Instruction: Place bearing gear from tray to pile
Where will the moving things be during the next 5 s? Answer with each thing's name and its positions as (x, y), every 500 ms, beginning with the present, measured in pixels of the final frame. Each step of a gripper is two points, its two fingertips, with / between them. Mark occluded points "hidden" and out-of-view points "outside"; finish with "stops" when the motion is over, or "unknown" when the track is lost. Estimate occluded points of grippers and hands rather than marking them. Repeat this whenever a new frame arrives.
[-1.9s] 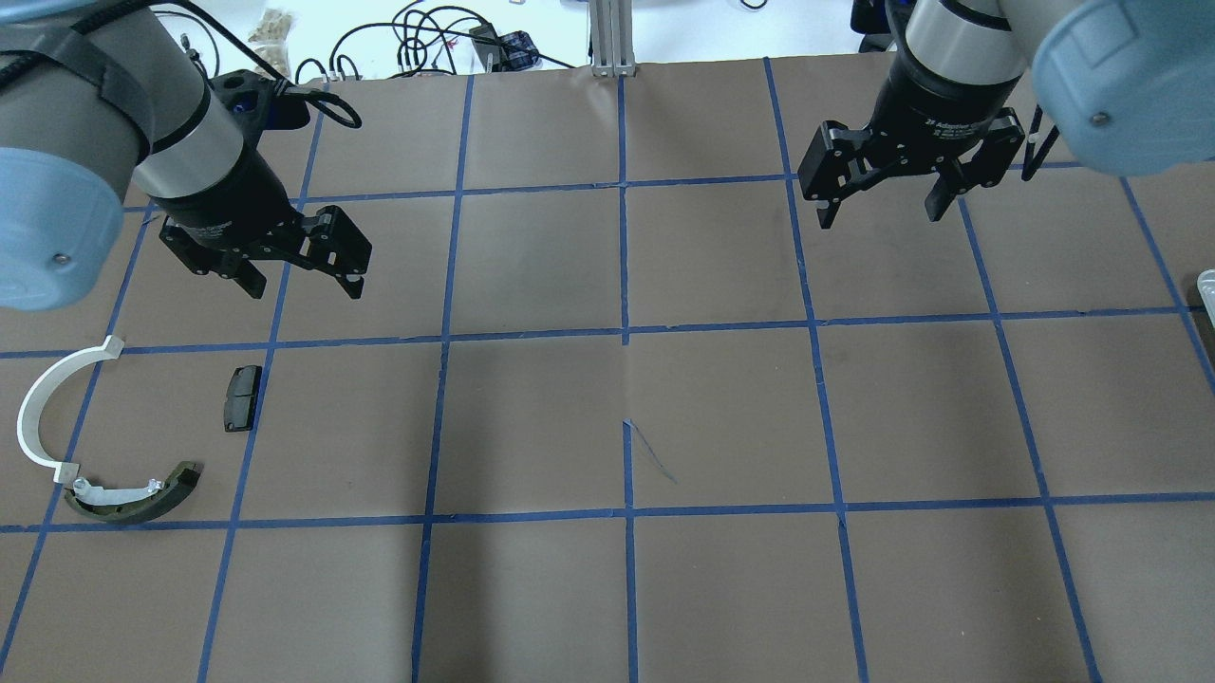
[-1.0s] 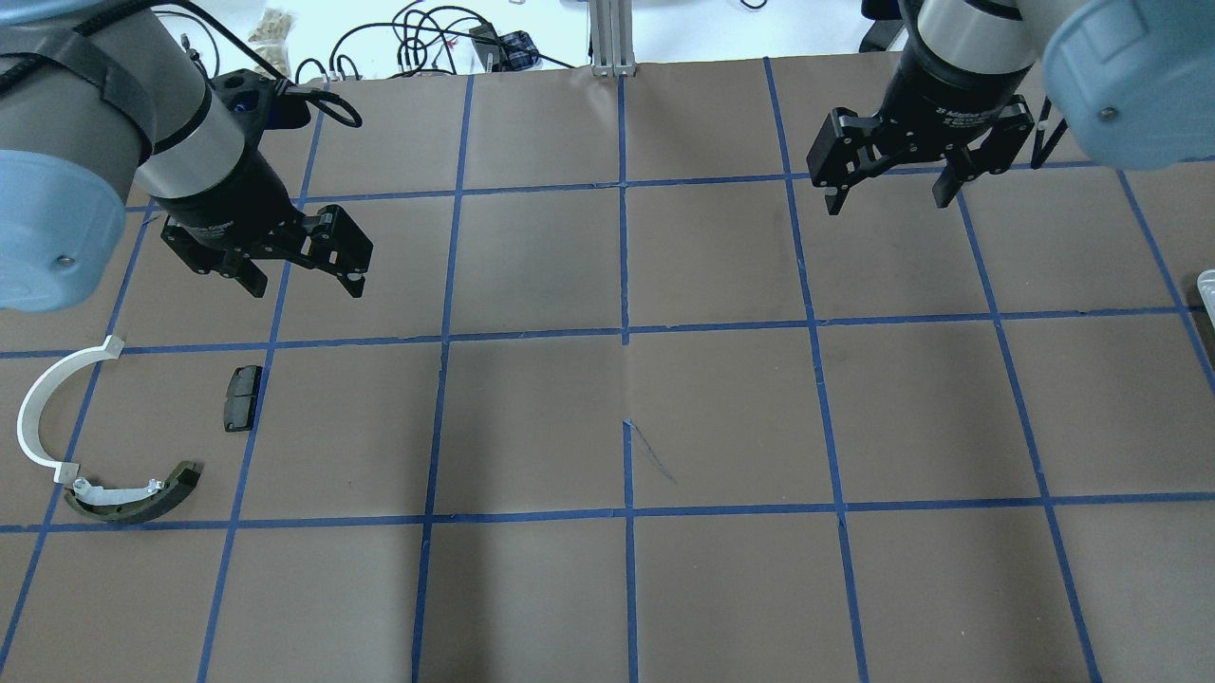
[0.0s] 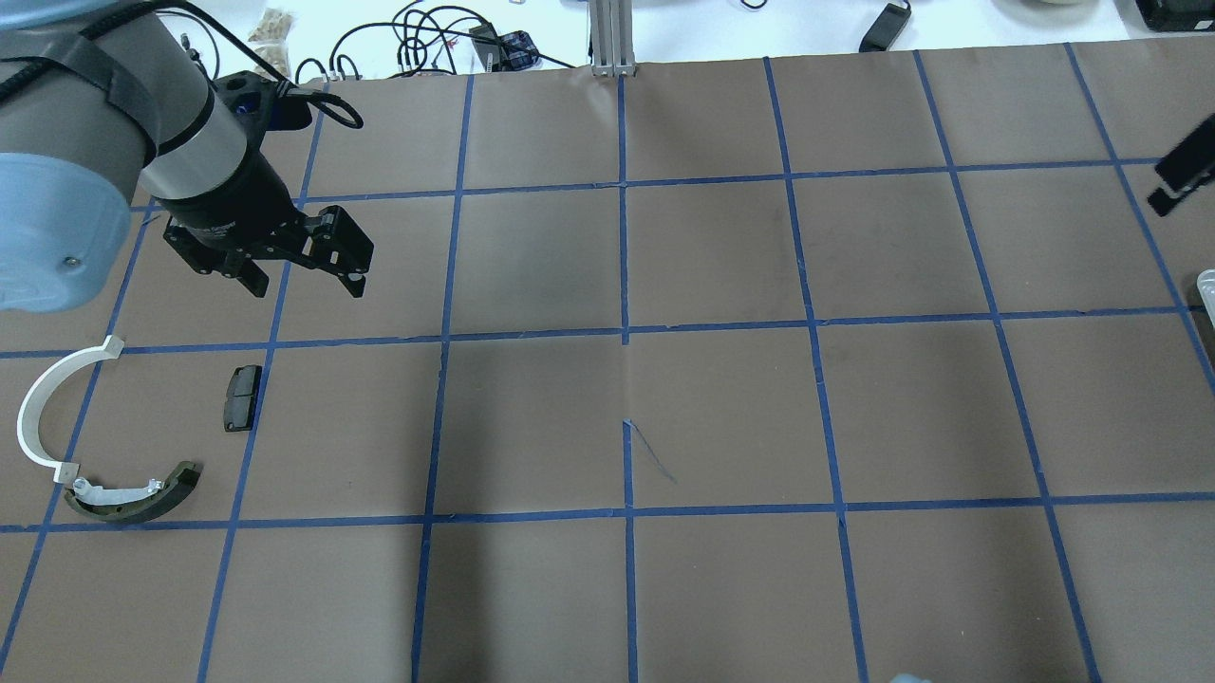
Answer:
small black bearing gear: hidden hidden hidden hidden hidden hidden hidden hidden hidden (1080, 236) (829, 258)
robot's right gripper: (1167, 207)/outside outside outside outside outside outside outside outside outside (1071, 229)/(1087, 223) (815, 254)/(832, 252)

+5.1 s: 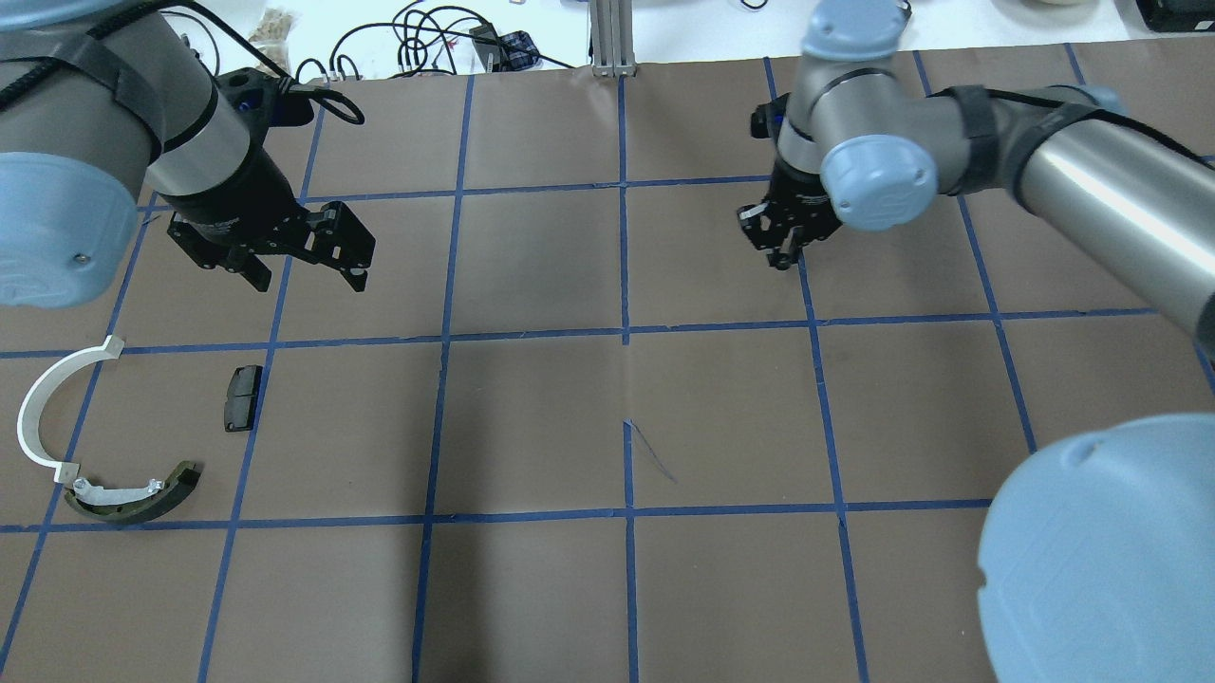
small black bearing gear: (780, 262) (625, 304) (574, 350) (576, 368) stops
robot's left gripper: (267, 285)/(357, 285) (269, 283)/(358, 282) (273, 286)/(361, 285) (283, 299)/(368, 298) (363, 331)/(444, 332) (460, 357)/(535, 359) (511, 366)/(581, 370) (526, 366)/(592, 370) (543, 369)/(599, 373) (560, 379)/(593, 381) (564, 382)/(587, 384)
robot's right gripper: (773, 260)/(791, 258) (609, 308)/(627, 306) (571, 347)/(590, 346) (592, 302)/(650, 299) (748, 239)/(821, 227) (952, 230)/(1016, 195) (1149, 266)/(1188, 216) outside outside outside outside

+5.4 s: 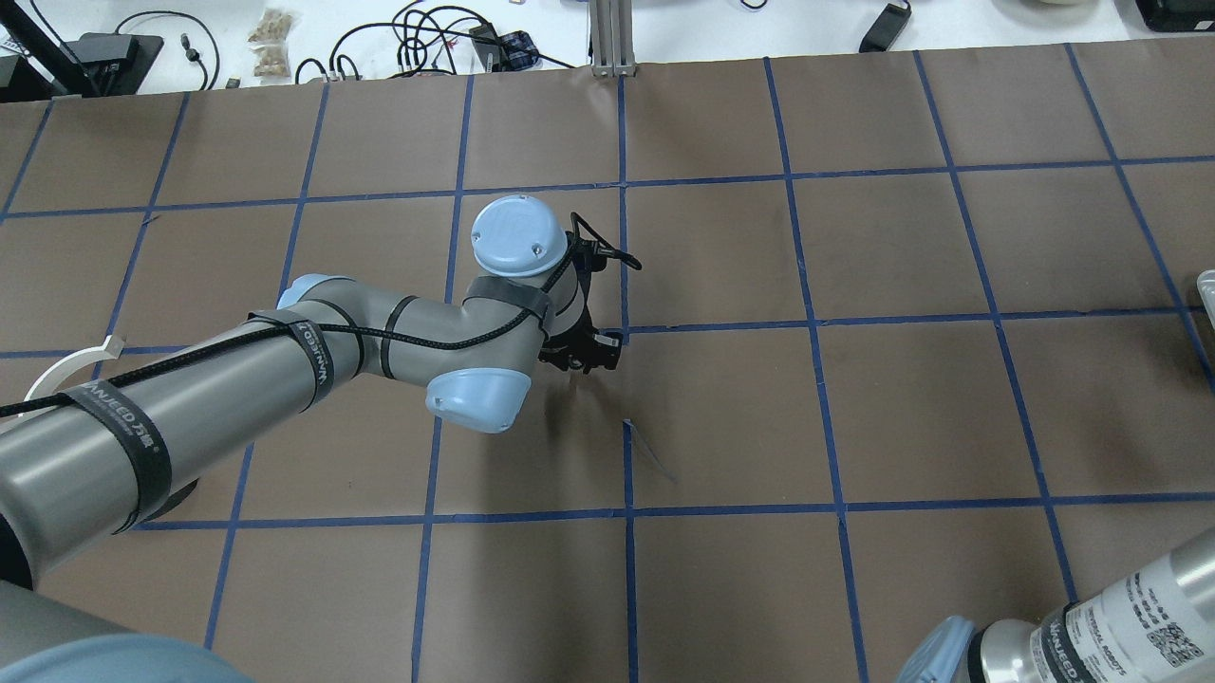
small black bearing gear: (575, 366) (513, 303) (373, 266) (221, 293) (170, 345) (160, 378) (179, 392) (189, 398) stops
small black bearing gear: hidden hidden hidden hidden (1008, 290) (878, 291) (707, 319) (605, 354) (588, 368) stops
robot's left gripper: (562, 370)/(583, 372) (507, 308)/(528, 310) (374, 272)/(397, 269) (227, 299)/(249, 295) (165, 356)/(186, 351) (153, 384)/(172, 380) (165, 398)/(184, 393) (150, 400)/(191, 391) (117, 348)/(182, 338) (189, 286)/(257, 283) (335, 273)/(407, 273)
robot's right gripper: outside outside outside outside (1093, 303)/(1103, 288) (875, 289)/(892, 279) (694, 314)/(716, 311) (592, 353)/(614, 356) (585, 350)/(619, 354) (660, 282)/(733, 278) (756, 196)/(844, 191)

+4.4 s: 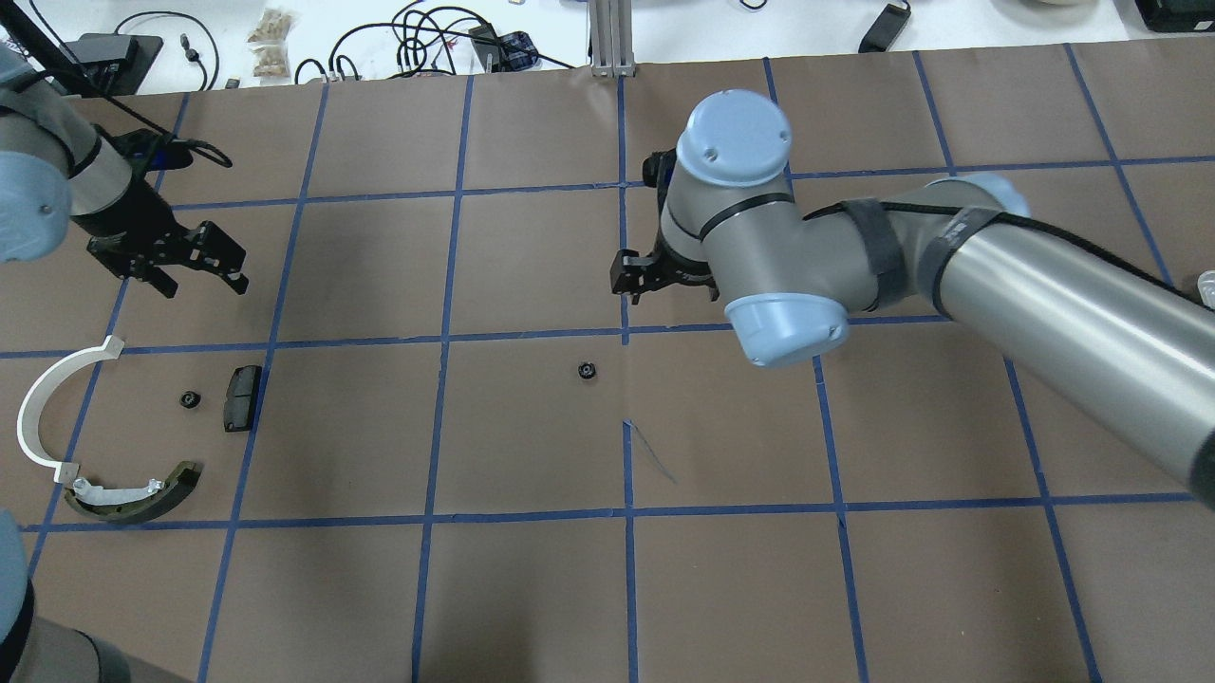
small black bearing gear: (587, 370) (587, 370) (587, 370) (587, 370) (587, 370) (587, 370) (587, 370) (587, 369) (549, 350) (420, 288) (280, 263)
robot's left gripper: (168, 295)/(235, 291) (306, 271)/(377, 270) (459, 293)/(531, 298) (515, 345)/(584, 353) (523, 368)/(589, 377) (538, 361)/(602, 369) (559, 370)/(605, 377) (573, 373)/(595, 377) (568, 358)/(584, 360) (457, 272)/(474, 272) (265, 260)/(283, 258)
robot's right gripper: (638, 296)/(710, 294) (737, 208)/(823, 204) (814, 190)/(912, 180) (850, 197)/(952, 184) (858, 188)/(960, 177) (860, 172)/(963, 161) stops

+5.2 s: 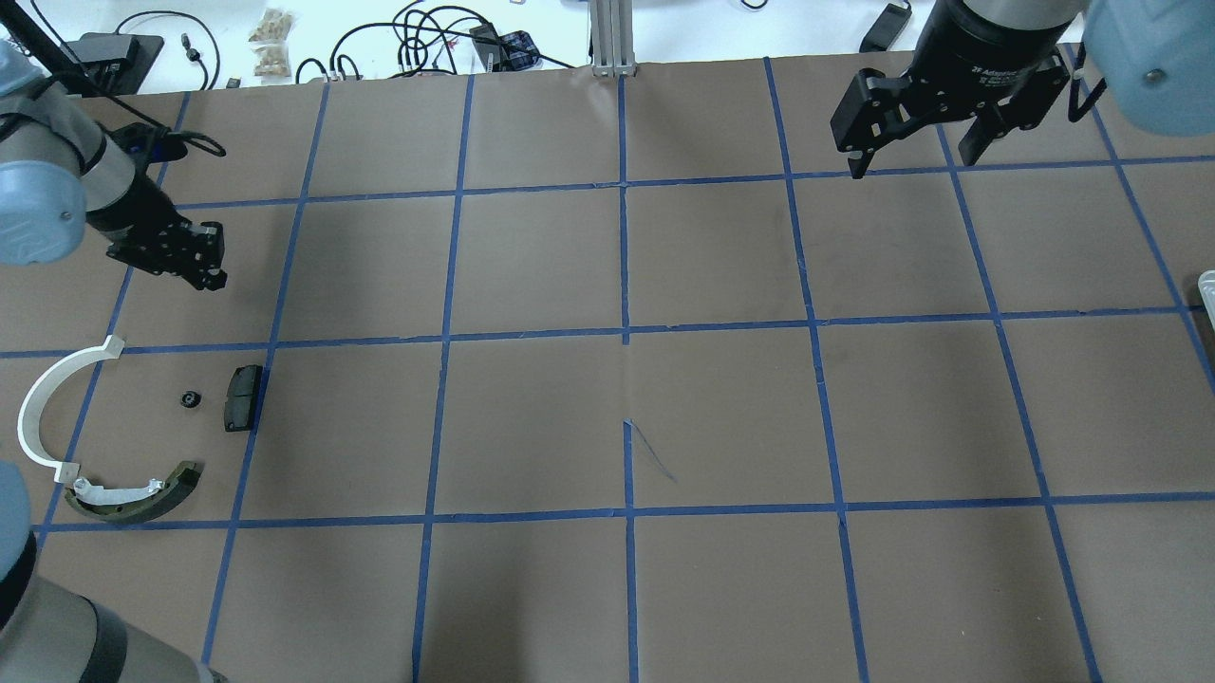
small black bearing gear: (207, 283) (157, 345) (152, 371) (159, 384) (165, 391) (169, 397) stops
robot's left gripper: (198, 286)/(215, 284) (143, 351)/(159, 348) (136, 376)/(152, 372) (145, 390)/(161, 387) (145, 397)/(161, 393) (145, 403)/(162, 399) (125, 400)/(169, 390) (100, 320)/(168, 310) (168, 231)/(243, 235) (237, 226)/(321, 238) (266, 243)/(359, 254)

